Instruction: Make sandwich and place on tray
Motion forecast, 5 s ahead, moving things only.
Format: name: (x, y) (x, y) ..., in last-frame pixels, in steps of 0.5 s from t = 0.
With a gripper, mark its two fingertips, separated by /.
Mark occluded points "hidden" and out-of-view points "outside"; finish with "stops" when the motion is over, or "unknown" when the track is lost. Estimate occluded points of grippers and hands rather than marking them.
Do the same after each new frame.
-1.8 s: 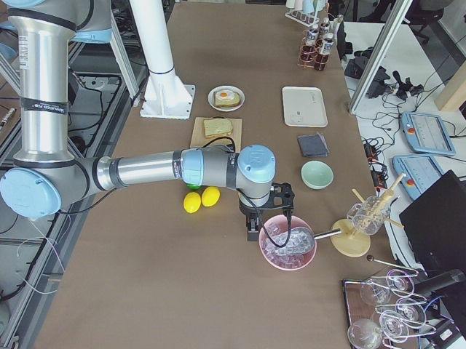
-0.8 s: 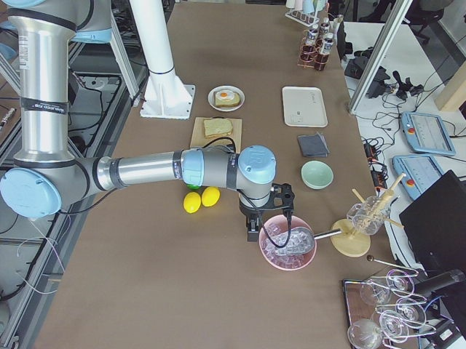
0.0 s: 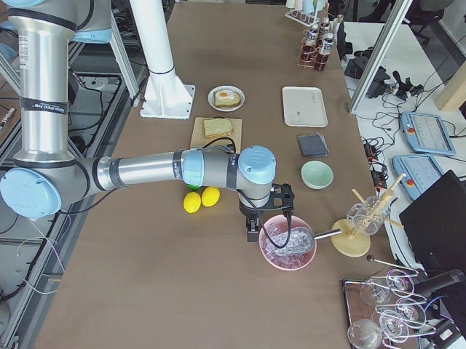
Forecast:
robot's left gripper: outside outside outside outside outside outside outside outside outside/(257, 0) (256, 12)/(256, 13) (253, 19)/(252, 17)
robot's right gripper: (251, 210)/(251, 236) (250, 210)/(251, 236) (251, 209)/(252, 236) (251, 210)/(252, 236) (251, 210)/(253, 236) (251, 210)/(252, 236) (251, 209)/(253, 235) (255, 203)/(258, 229) (264, 178)/(270, 201) (270, 155)/(275, 177) (266, 136)/(268, 157)

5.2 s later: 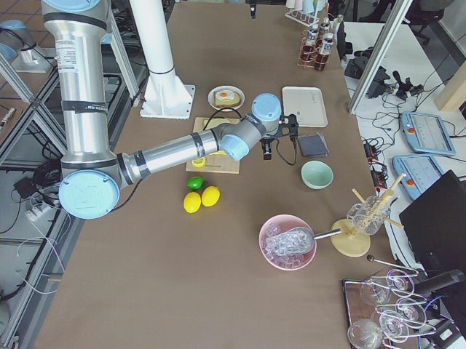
plain bread slice: (218, 127) (218, 127) (218, 127) (218, 127) (218, 127) (218, 127) (218, 127) (218, 127) (218, 125) (221, 120) (225, 110)
robot's left gripper: (252, 20)/(251, 17) (249, 26)/(250, 22) (241, 28)/(242, 24) stops
robot's right gripper: (264, 132)/(265, 153) (260, 122)/(260, 142) (249, 113)/(248, 133) (230, 111)/(231, 129) (220, 117)/(222, 134) (215, 124)/(217, 138) (215, 127)/(216, 139) (216, 131)/(217, 137) (218, 130)/(218, 132) (221, 118)/(221, 120) (226, 103)/(226, 104)

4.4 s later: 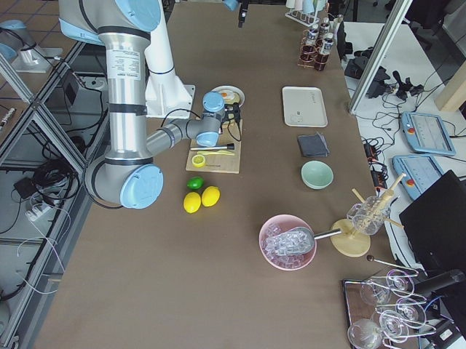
plain bread slice: (220, 121) (224, 112) (228, 102) (230, 94) (228, 90) (228, 92) stops
robot's left gripper: (239, 28)/(241, 23) (238, 29)/(240, 25) (237, 31)/(239, 27) (237, 32)/(238, 28) (237, 33)/(238, 29) (237, 33)/(239, 29) (237, 33)/(238, 29) (237, 34)/(238, 30) (236, 37)/(238, 33) (234, 46)/(234, 44) (231, 57)/(229, 57)
robot's right gripper: (220, 121)/(220, 122) (225, 106)/(225, 107) (228, 98)/(228, 99) (228, 94)/(228, 95) (226, 92)/(226, 93) (224, 97)/(224, 98) (225, 96)/(225, 99) (227, 82)/(227, 97) (232, 73)/(231, 90) (240, 68)/(240, 87) (244, 71)/(244, 90)

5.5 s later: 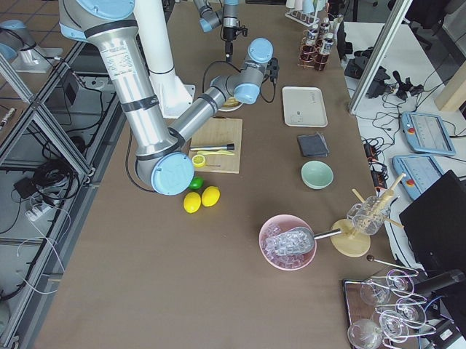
plain bread slice: (226, 95) (226, 95) (226, 95) (226, 95) (226, 95) (229, 94) (232, 93) (235, 92) (254, 86) (272, 85) (290, 86)
white round plate: (226, 98) (226, 98) (226, 98) (226, 98) (226, 98) (228, 97) (231, 96) (234, 95) (254, 90) (272, 89) (290, 89)
bread slice with fried egg: (226, 98) (226, 98) (226, 98) (226, 98) (226, 98) (229, 97) (232, 96) (235, 95) (254, 90) (272, 89) (289, 90)
robot's left gripper: (227, 68)/(226, 67) (226, 77)/(226, 78) (227, 81)/(226, 82) (222, 86)/(222, 87) (222, 89)/(221, 90) (222, 90)/(222, 90) (222, 88)/(222, 88) (230, 84)/(230, 84) (245, 79)/(245, 79) (255, 79)/(255, 79) (273, 82)/(273, 82)
robot's right gripper: (245, 72)/(245, 92) (246, 75)/(246, 94) (247, 77)/(247, 96) (247, 77)/(247, 96) (247, 78)/(247, 97) (248, 78)/(248, 98) (248, 79)/(248, 98) (247, 76)/(247, 96) (249, 79)/(250, 98) (259, 83)/(259, 102) (265, 81)/(265, 101)

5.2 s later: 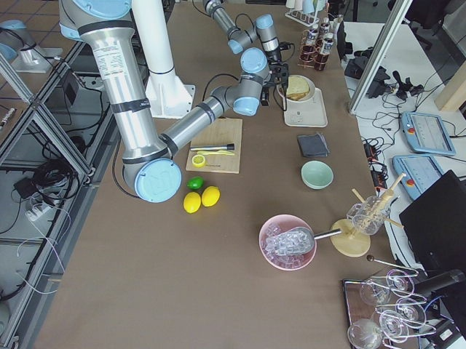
plain bread slice: (296, 86) (302, 92) (304, 97) stops
white round plate: (296, 89) (303, 95) (306, 100) stops
bread slice with fried egg: (296, 90) (301, 97) (304, 101) stops
robot's left gripper: (279, 83)/(279, 83) (288, 90)/(288, 90) (288, 95)/(289, 95) (284, 94)/(292, 94) (278, 81)/(290, 82) (269, 67)/(281, 68) (264, 49)/(274, 52) (261, 36)/(269, 41) (270, 11)/(274, 19) outside outside
robot's right gripper: (267, 81)/(267, 101) (270, 82)/(270, 102) (272, 82)/(272, 102) (273, 81)/(272, 100) (272, 80)/(272, 100) (271, 78)/(271, 98) (272, 82)/(272, 102) (278, 109)/(281, 128) (285, 150)/(293, 168) (285, 199)/(298, 219) (278, 234)/(290, 260)

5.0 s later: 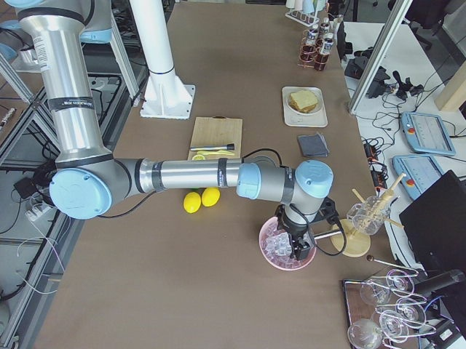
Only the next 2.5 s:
robot's right gripper: (277, 234)/(289, 261) (268, 244)/(277, 272) (278, 232)/(286, 260) (280, 228)/(287, 255) stops

